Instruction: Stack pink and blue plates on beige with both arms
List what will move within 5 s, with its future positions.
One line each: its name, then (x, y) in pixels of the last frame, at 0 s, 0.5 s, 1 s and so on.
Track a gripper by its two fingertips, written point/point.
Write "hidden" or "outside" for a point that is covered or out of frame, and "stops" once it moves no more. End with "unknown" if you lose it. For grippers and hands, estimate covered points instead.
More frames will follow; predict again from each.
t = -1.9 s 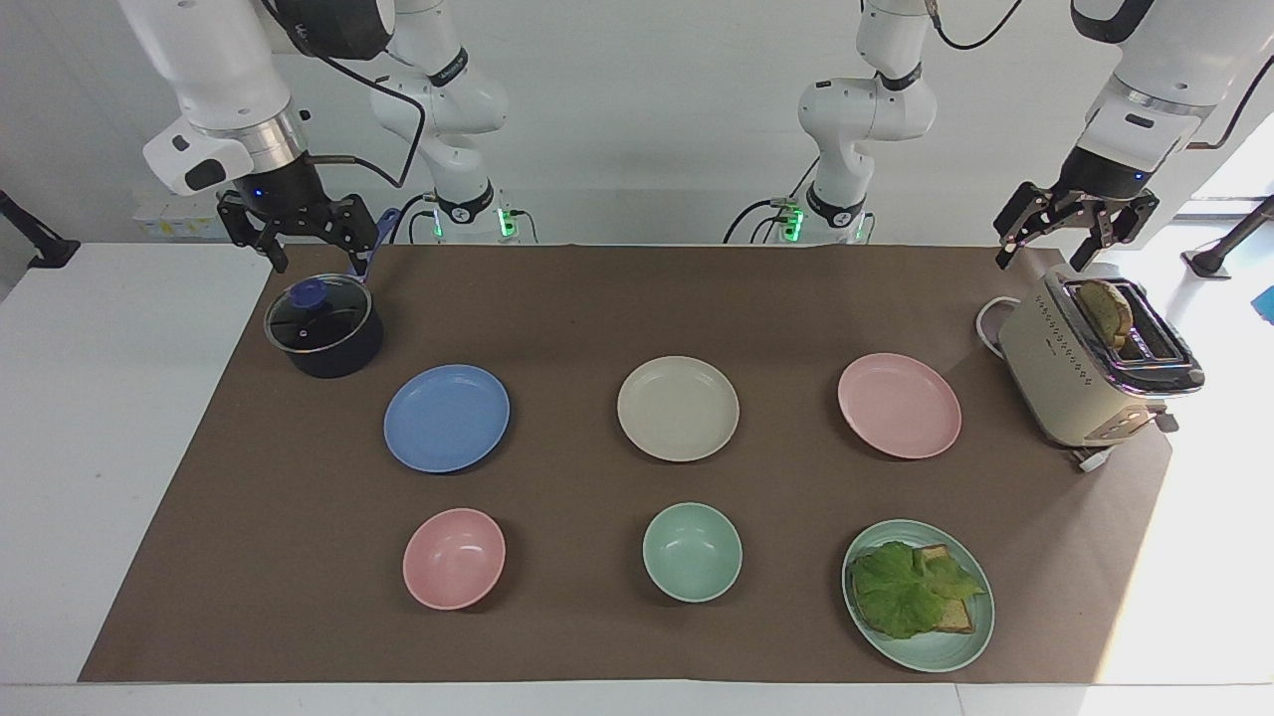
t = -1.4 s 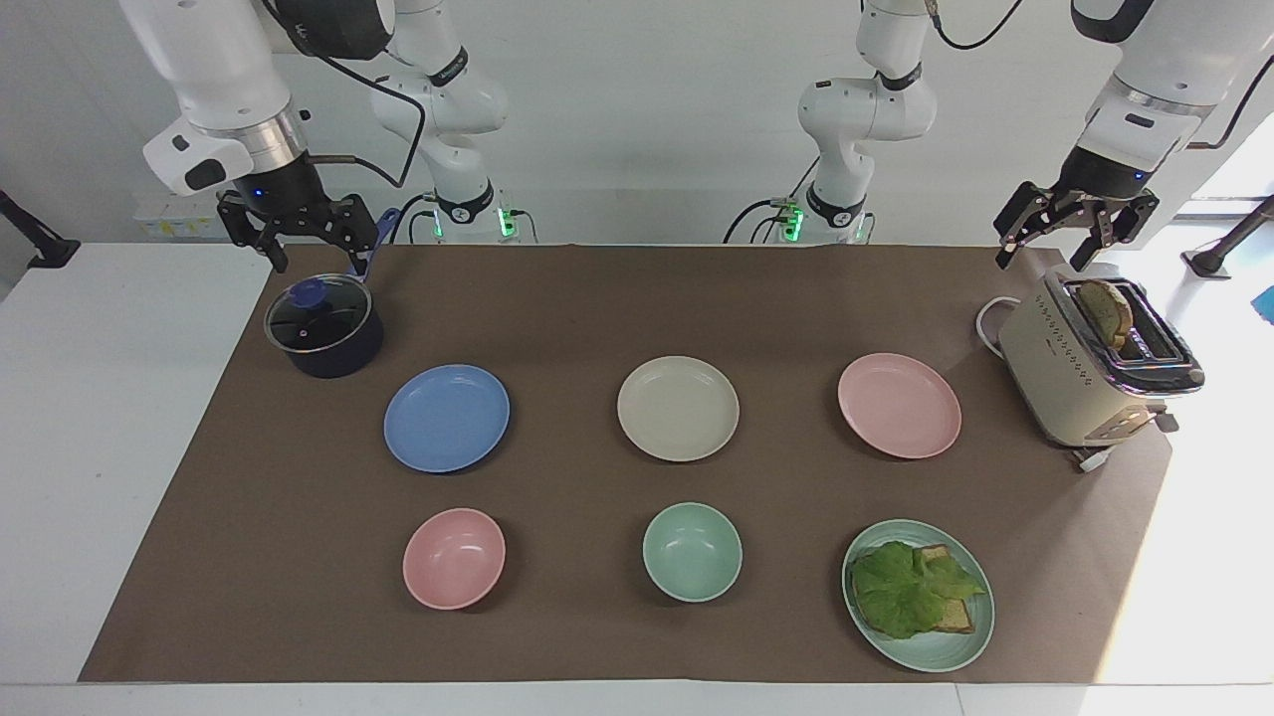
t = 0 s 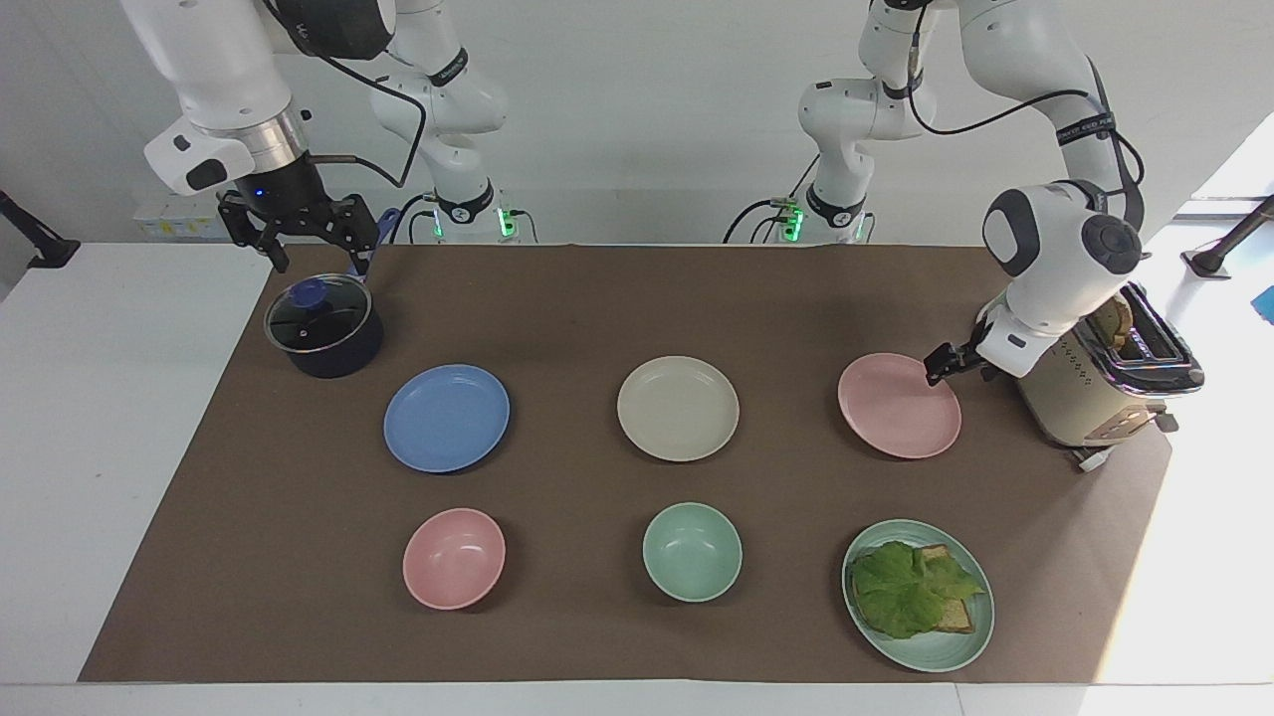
pink plate: (898, 406) (898, 406) (899, 405) (890, 393) (794, 380) (713, 390) (679, 406) stops
robot's left gripper: (936, 379)/(986, 374) (920, 394)/(963, 384) (940, 392)/(946, 391) (949, 371)/(952, 370) (844, 361)/(846, 361) (752, 370)/(754, 370) (744, 380)/(780, 376) (860, 396)/(919, 394) (968, 309)/(1038, 312) stops

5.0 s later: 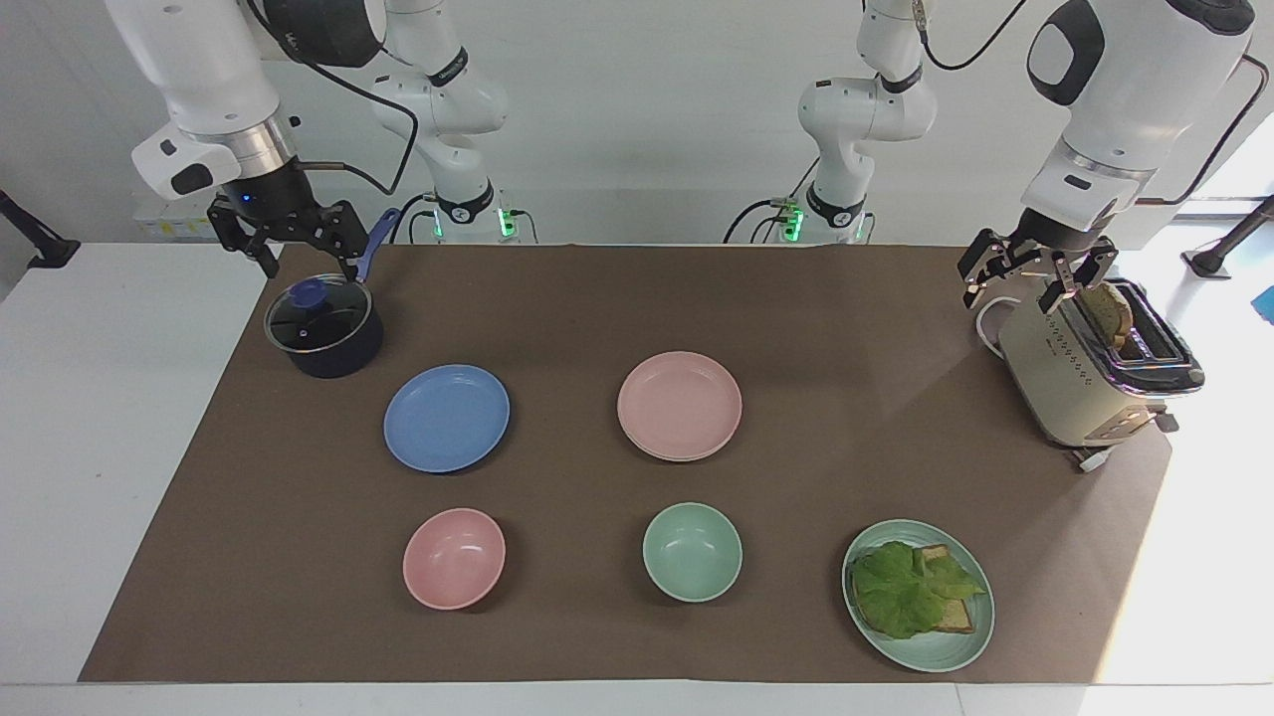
blue plate: (446, 418) (446, 418) (446, 418) (446, 418) (446, 418) (451, 429) (454, 421) (545, 407) (644, 393) (679, 394) (679, 402)
robot's right gripper: (276, 273)/(350, 277) (295, 329)/(364, 332) (329, 378)/(389, 381) (350, 414)/(404, 417) (372, 422)/(404, 423) (394, 425)/(396, 425) (396, 395)/(398, 395) (487, 372)/(490, 372) (583, 380)/(586, 380) (616, 383)/(618, 383) (608, 383)/(632, 384)

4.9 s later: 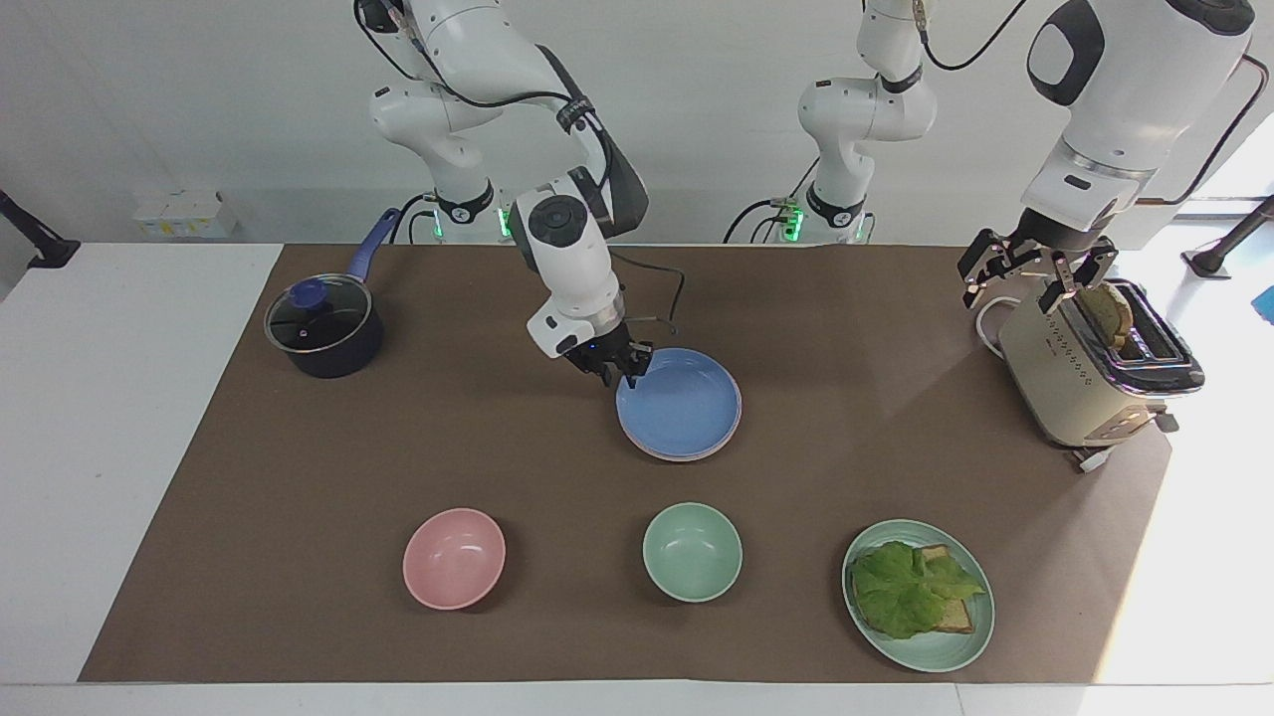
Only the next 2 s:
robot's right gripper: (610, 383)/(630, 385) (567, 376)/(621, 381) (424, 345)/(481, 357) (271, 297)/(335, 310) (257, 262)/(325, 273)

